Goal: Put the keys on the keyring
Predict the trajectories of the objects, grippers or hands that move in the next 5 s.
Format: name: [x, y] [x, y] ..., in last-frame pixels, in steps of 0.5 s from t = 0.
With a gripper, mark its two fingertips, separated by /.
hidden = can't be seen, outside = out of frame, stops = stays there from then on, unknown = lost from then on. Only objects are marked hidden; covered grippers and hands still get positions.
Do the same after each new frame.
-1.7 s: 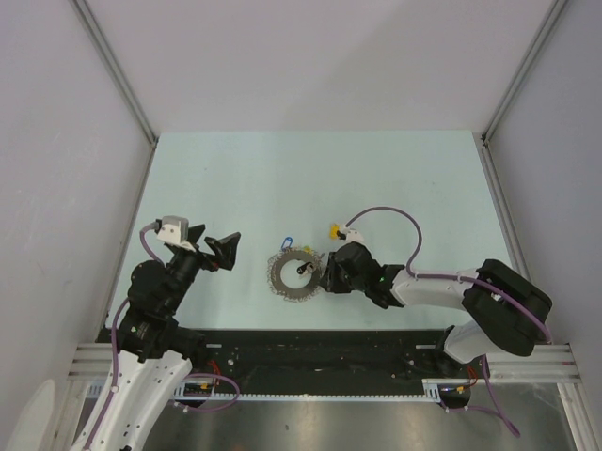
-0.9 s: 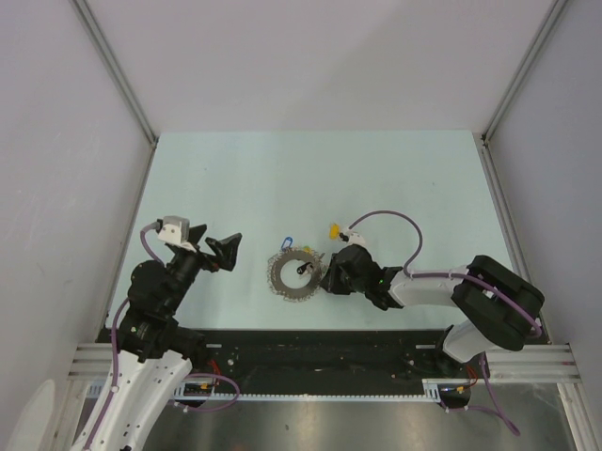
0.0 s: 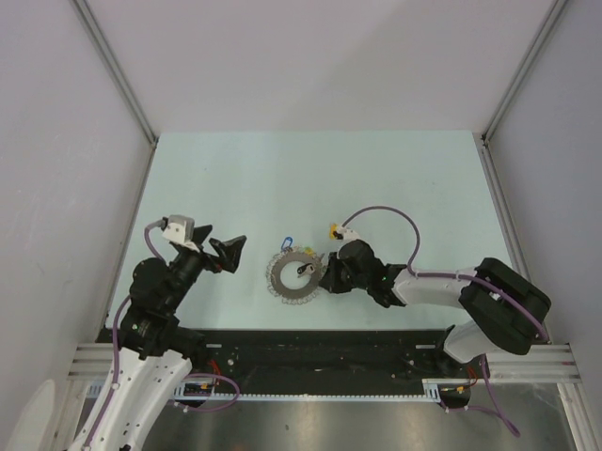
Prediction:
metal disc with keyrings: [294, 275] [311, 275] [316, 278] [308, 279] [315, 279] [314, 279] [315, 279] [316, 278] [315, 278] [304, 271] [283, 268]
robot's left gripper: [212, 226]/[244, 235] [238, 230]/[264, 248] [258, 229]/[276, 256] [285, 240]/[295, 269] [299, 243]/[304, 261] [311, 260]/[311, 270] [313, 261]/[313, 270] [316, 260]/[316, 267] [315, 261]/[315, 261] [293, 253]/[293, 253] [273, 255]/[273, 255]
robot's right gripper: [320, 283]/[320, 283] [310, 256]/[310, 256] [307, 252]/[307, 252] [308, 255]/[308, 255] [316, 256]/[316, 256] [316, 257]/[316, 257] [316, 257]/[316, 257] [316, 257]/[316, 257] [315, 258]/[316, 255] [332, 230]/[346, 210] [340, 228]/[355, 222]

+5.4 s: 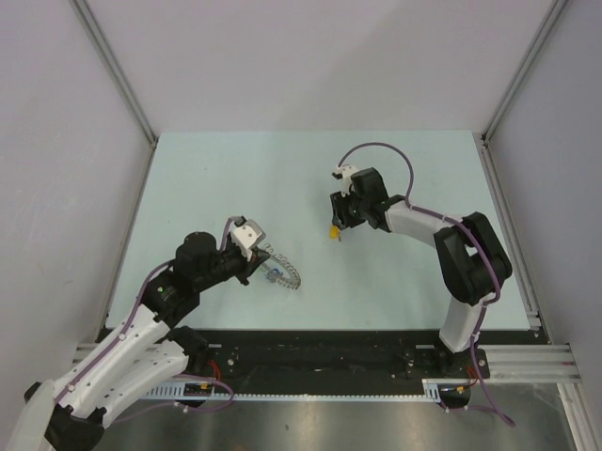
key with yellow tag: [335, 231] [335, 232] [337, 246] [339, 256] [339, 256] [339, 256] [340, 256] [334, 248] [321, 237] [319, 256] [325, 268]
robot's right gripper: [334, 222]/[344, 218] [334, 222]/[340, 219] [333, 237]/[338, 234] [337, 244]/[342, 241] [333, 246]/[336, 244] [334, 247]/[336, 246] [334, 249]/[336, 247] [337, 248]/[337, 248] [317, 225]/[317, 225] [322, 259]/[322, 259] [337, 267]/[344, 263]

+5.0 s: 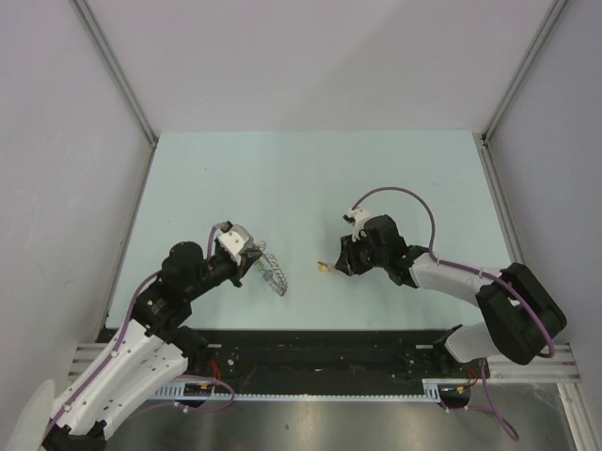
metal disc with keyrings: [269, 269] [270, 269] [269, 269] [268, 269] [267, 269] [267, 269] [267, 268] [268, 268] [269, 268] [270, 268] [286, 275]
robot's left gripper: [260, 252]/[260, 252] [260, 251]/[260, 251] [260, 251]/[260, 251] [260, 251]/[260, 251] [259, 251]/[259, 251] [259, 251]/[259, 251] [259, 251]/[259, 251] [259, 251]/[259, 251] [259, 251]/[259, 251] [260, 252]/[260, 252] [280, 267]/[280, 267]
robot's right gripper: [336, 266]/[342, 263] [344, 262]/[350, 257] [340, 270]/[344, 266] [331, 273]/[334, 268] [329, 276]/[332, 273] [328, 274]/[331, 271] [327, 273]/[329, 270] [326, 272]/[328, 270] [327, 272]/[327, 272] [328, 275]/[328, 275] [327, 263]/[327, 263]

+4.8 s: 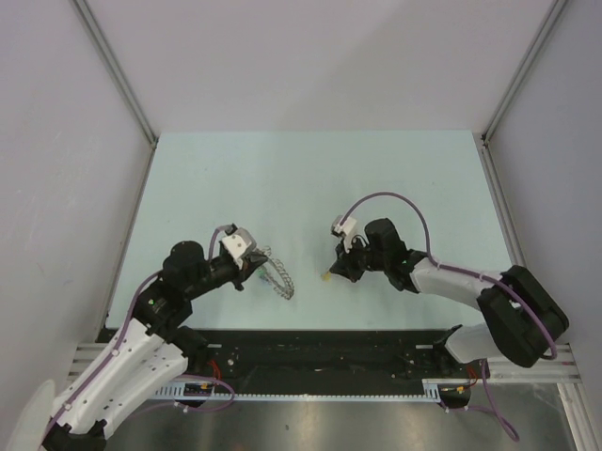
metal disc with keyrings: [275, 272] [296, 278] [300, 287] [300, 294] stops
key with yellow tag: [327, 274] [328, 274] [324, 279] [319, 283] [314, 284] stops
robot's left gripper: [267, 257]/[267, 257] [290, 261]/[290, 261] [297, 276]/[297, 276] [296, 277]/[296, 277] stops
robot's right gripper: [330, 269]/[330, 269] [327, 266]/[327, 266] [327, 278]/[327, 278] [319, 278]/[319, 278] [312, 280]/[312, 280] stops

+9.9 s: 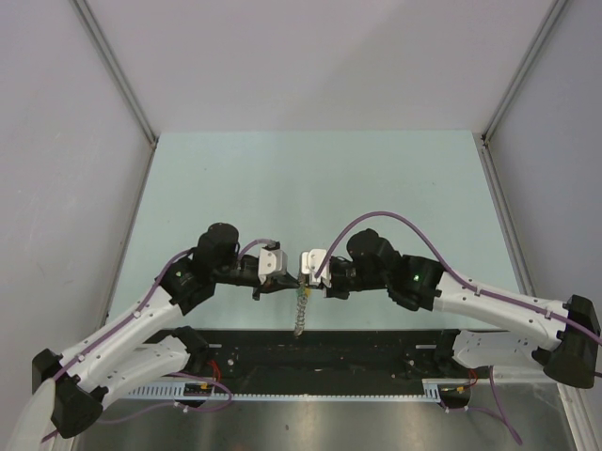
robot's right gripper: [306, 285]/[306, 285] [309, 283]/[310, 269] [315, 282]/[316, 271] [310, 279]/[310, 275] [309, 279]/[309, 278] [308, 279]/[308, 279] [309, 284]/[309, 284] [310, 284]/[310, 284] [310, 286]/[310, 286] [311, 287]/[311, 287] [314, 281]/[314, 274]

